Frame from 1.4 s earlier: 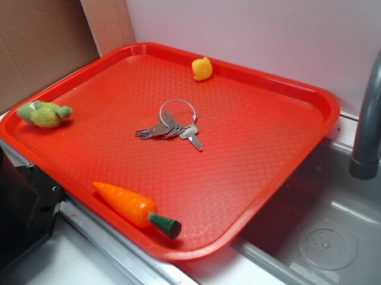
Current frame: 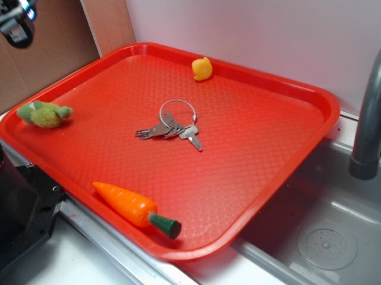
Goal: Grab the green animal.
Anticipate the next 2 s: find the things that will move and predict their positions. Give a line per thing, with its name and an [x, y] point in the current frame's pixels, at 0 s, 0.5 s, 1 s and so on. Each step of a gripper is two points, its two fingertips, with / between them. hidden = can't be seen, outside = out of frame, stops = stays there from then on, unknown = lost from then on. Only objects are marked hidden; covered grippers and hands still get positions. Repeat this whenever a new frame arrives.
green plush animal: [43, 115] [43, 115] [43, 115] [43, 113] [41, 107]
robot's right gripper: [34, 19]/[34, 38] [57, 58]/[46, 79] [64, 89]/[48, 112] [63, 106]/[48, 131] [63, 107]/[55, 123]

